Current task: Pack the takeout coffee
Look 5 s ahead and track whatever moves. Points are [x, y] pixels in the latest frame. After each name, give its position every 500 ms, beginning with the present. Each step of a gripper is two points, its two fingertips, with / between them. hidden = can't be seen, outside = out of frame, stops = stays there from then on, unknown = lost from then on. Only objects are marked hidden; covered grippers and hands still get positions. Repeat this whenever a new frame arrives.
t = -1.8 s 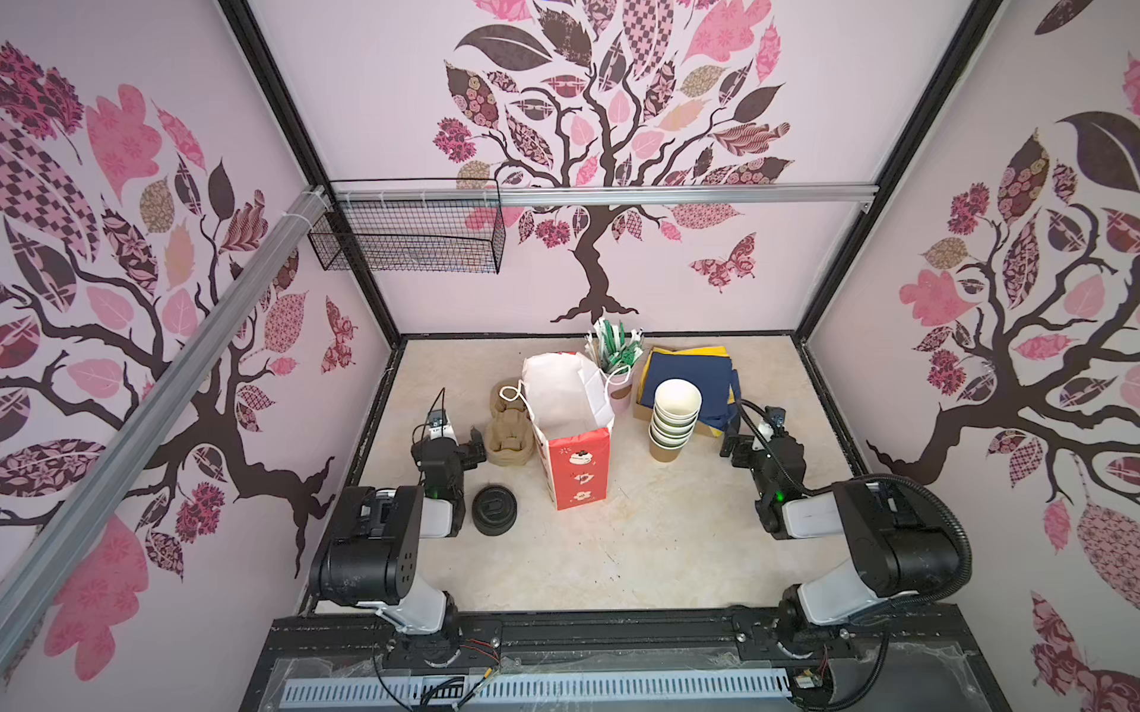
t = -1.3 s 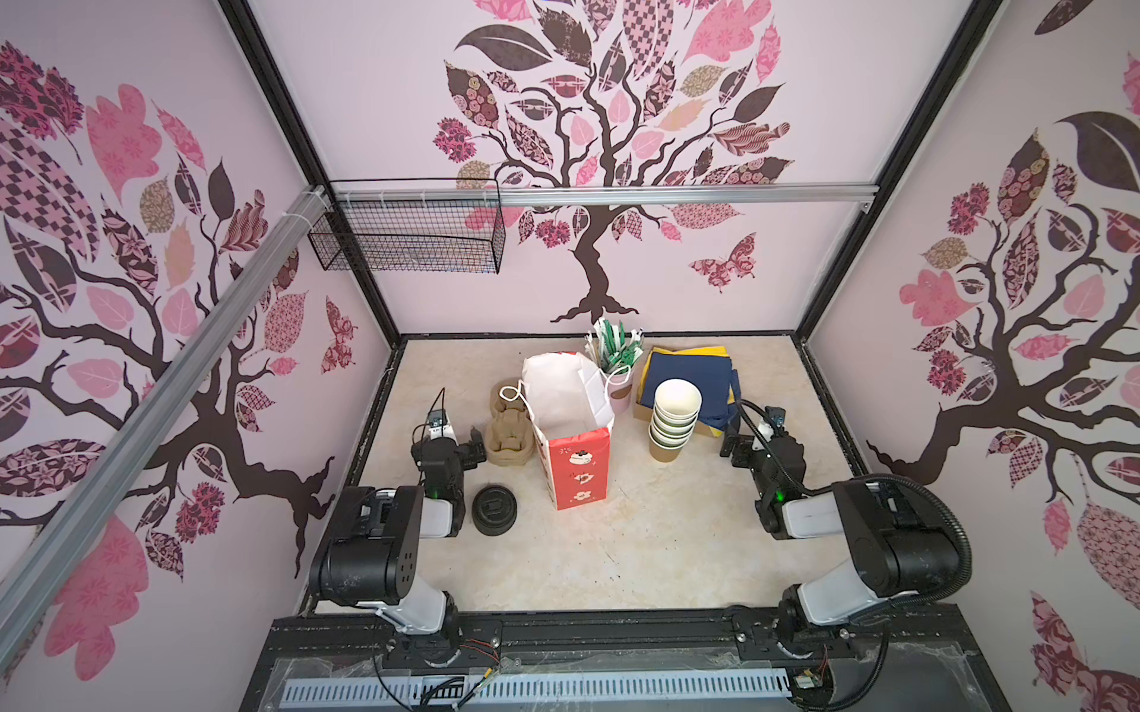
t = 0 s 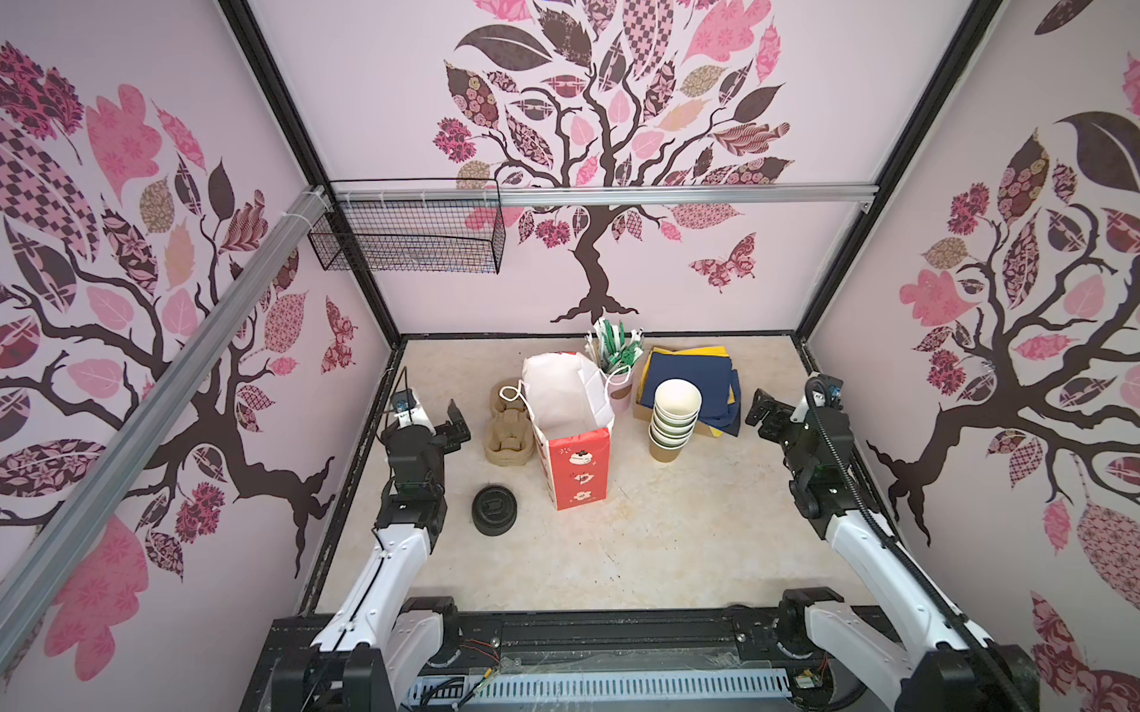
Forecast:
robot's left gripper: [406, 415]/[452, 401] [421, 406]/[463, 387] [426, 423]/[464, 399] [425, 425]/[462, 400] [424, 425]/[462, 401] [422, 421]/[462, 398] [547, 338]/[593, 365] [631, 389]/[655, 388] [652, 409]/[655, 407] [658, 409]/[666, 403] [661, 407]/[668, 402]
robot's right gripper: [757, 391]/[800, 407] [716, 378]/[747, 392] [691, 390]/[714, 394] [694, 398]/[701, 398] [698, 395]/[699, 396] stops

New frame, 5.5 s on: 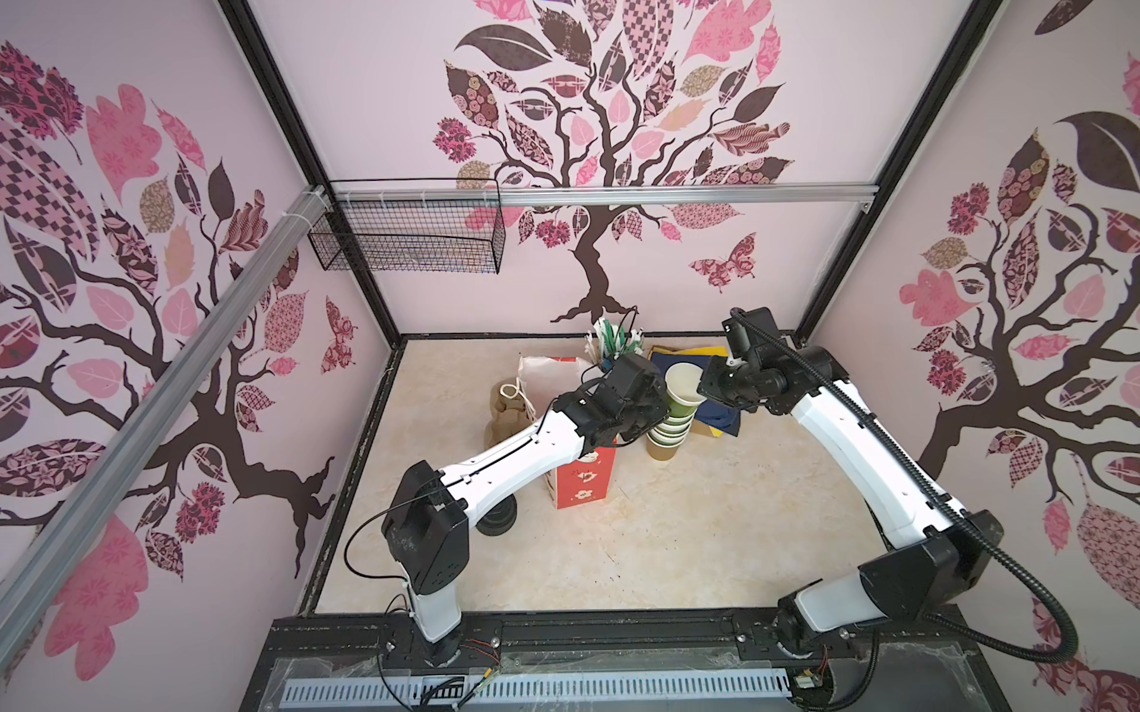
green paper cup: [684, 388] [688, 370] [707, 370] [680, 490] [670, 504] stops
black cup lid: [493, 507] [493, 507] [493, 507] [493, 507] [493, 507] [493, 507] [493, 507] [493, 507] [495, 508] [504, 513] [519, 530]
black cup lid: [493, 509] [493, 509] [493, 509] [493, 509] [493, 509] [493, 509] [493, 509] [493, 509] [495, 510] [504, 515] [519, 533]
stack of black lids: [495, 513] [495, 513] [495, 513] [495, 513] [495, 513] [495, 513] [495, 513] [495, 513] [496, 513] [504, 519] [519, 536]
robot's left gripper: [658, 409]/[665, 404] [655, 393]/[670, 385] [640, 355]/[662, 349] [484, 364]/[507, 349] [444, 458]/[462, 437] [444, 465]/[461, 443] [448, 469]/[469, 445] [450, 522]/[470, 498] [457, 495]/[476, 477] [479, 502]/[494, 489] [511, 538]/[524, 526]
robot's right gripper: [707, 388]/[708, 388] [714, 368]/[715, 369] [736, 368]/[737, 369] [704, 479]/[705, 479] [690, 500]/[690, 500] [686, 499]/[688, 499] [679, 477]/[702, 476] [692, 461]/[717, 463] [700, 459]/[727, 460] [700, 458]/[727, 457] [676, 479]/[700, 470]

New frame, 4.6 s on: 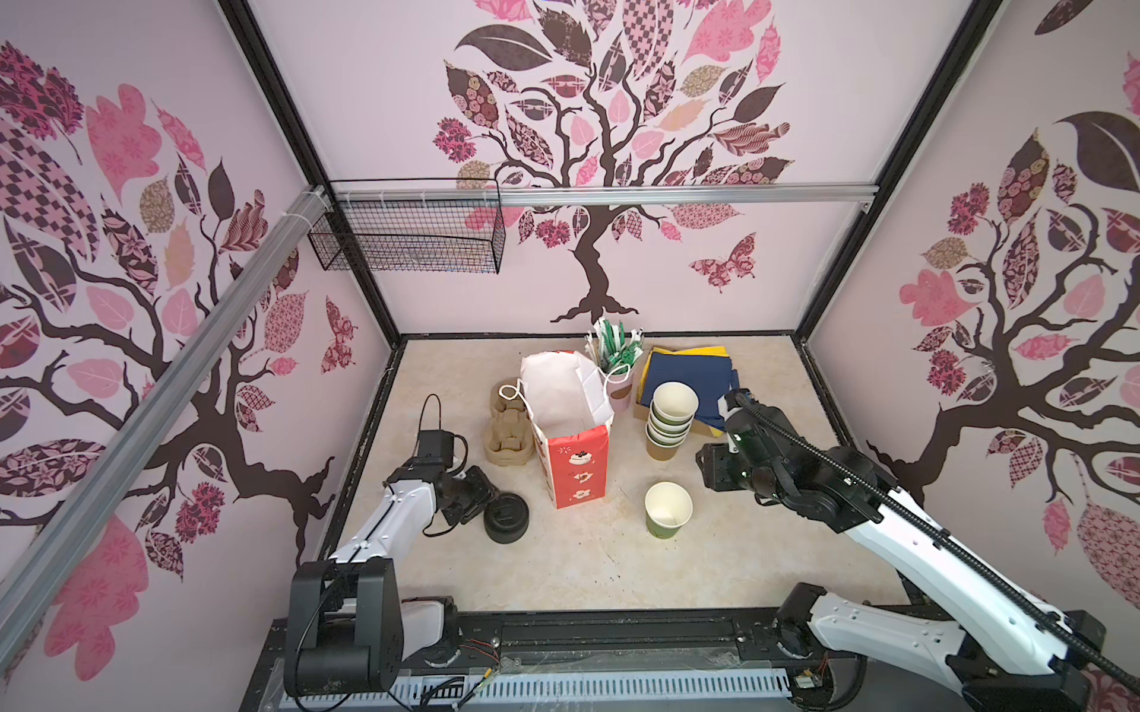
black cup lid: [506, 514] [522, 534] [539, 554] [545, 562] [544, 564] [543, 564] [545, 563] [548, 562] [550, 559] stops
black cup lid: [506, 516] [522, 537] [539, 558] [545, 566] stops
stack of black lids: [506, 520] [522, 541] [539, 561] [545, 570] stops
robot's left gripper: [485, 505]/[500, 492] [516, 546]/[529, 534] [487, 530]/[508, 508] [425, 525]/[446, 496] [420, 542]/[439, 513] [422, 543]/[440, 513] [422, 543]/[441, 513] [431, 543]/[449, 513] [473, 550]/[484, 528] [507, 563]/[513, 551] [523, 564]/[527, 554]
robot's right gripper: [695, 458]/[722, 456] [660, 498]/[683, 484] [588, 578]/[609, 549] [542, 589]/[571, 555] [530, 570]/[562, 542] [528, 572]/[557, 546] [532, 573]/[560, 549] [539, 566]/[565, 541] [541, 569]/[568, 545] [541, 554]/[569, 536] [536, 556]/[564, 539]

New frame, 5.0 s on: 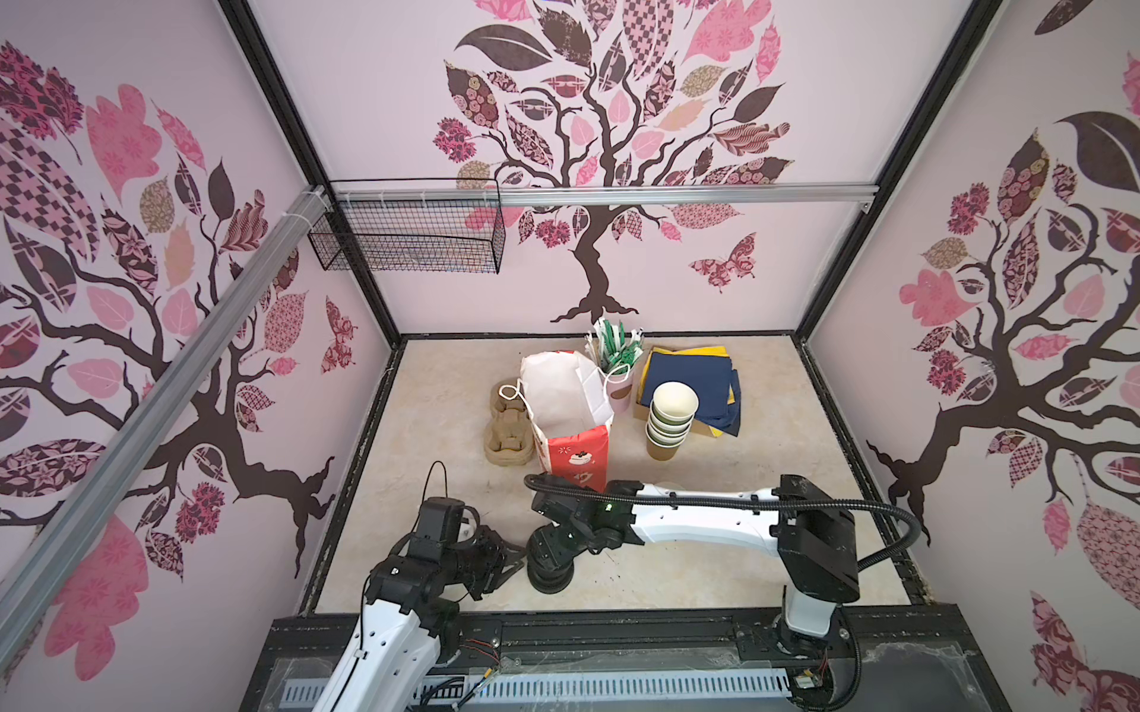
black cup lid: [550, 552] [550, 553] [548, 556] [545, 558] [545, 555] [546, 554] [548, 549] [545, 546] [557, 539] [606, 530] [653, 504]
robot's left gripper: [523, 564]/[527, 554] [525, 571]/[529, 562] [522, 583]/[527, 573] [515, 584]/[521, 573] [515, 583]/[520, 571] [517, 576]/[523, 564] [520, 571]/[525, 560] [520, 574]/[525, 564] [518, 576]/[524, 563] [490, 540]/[499, 525] [474, 511]/[484, 495]
robot's right gripper: [536, 556]/[564, 539] [536, 556]/[565, 541] [531, 563]/[560, 546] [530, 564]/[560, 547] [530, 561]/[560, 545] [531, 561]/[560, 545] [533, 559]/[562, 543] [528, 557]/[557, 541] [534, 545]/[564, 528] [604, 542]/[636, 521] [657, 494]/[693, 485]

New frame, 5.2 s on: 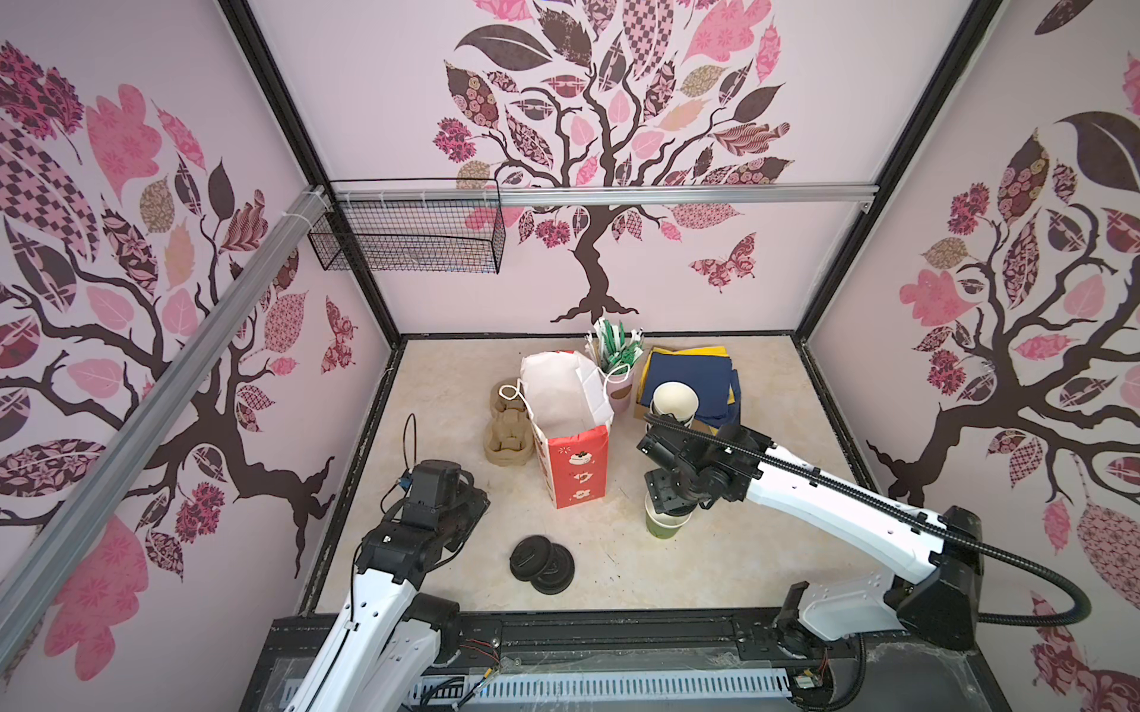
robot's left gripper: [473, 510]/[484, 493] [475, 507]/[486, 490] [476, 506]/[487, 489] [476, 506]/[487, 489] [474, 500]/[487, 483] [480, 464]/[497, 453] [519, 442]/[536, 442] [547, 449]/[563, 452] [547, 447]/[562, 450] [546, 447]/[562, 449] [561, 454]/[576, 458]

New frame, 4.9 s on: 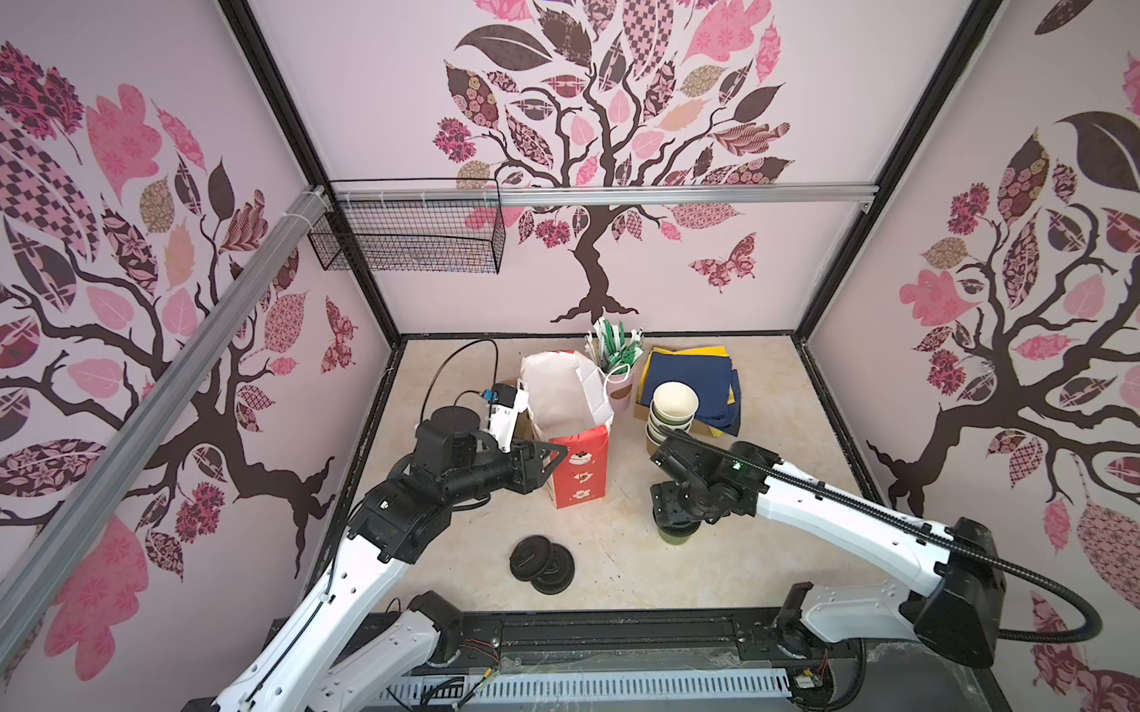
robot's left gripper: [553, 449]/[568, 452] [599, 476]/[612, 484] [604, 469]/[618, 477] [645, 478]/[662, 488] [649, 490]/[668, 499] [660, 492]/[677, 499] stops
robot's right gripper: [657, 509]/[696, 504] [661, 501]/[699, 505] [675, 492]/[709, 499] [716, 529]/[747, 542] [698, 535]/[717, 545] [693, 529]/[708, 537] [689, 528]/[705, 536] [687, 526]/[706, 535] [705, 491]/[721, 502] [692, 490]/[703, 498] [690, 495]/[697, 500]

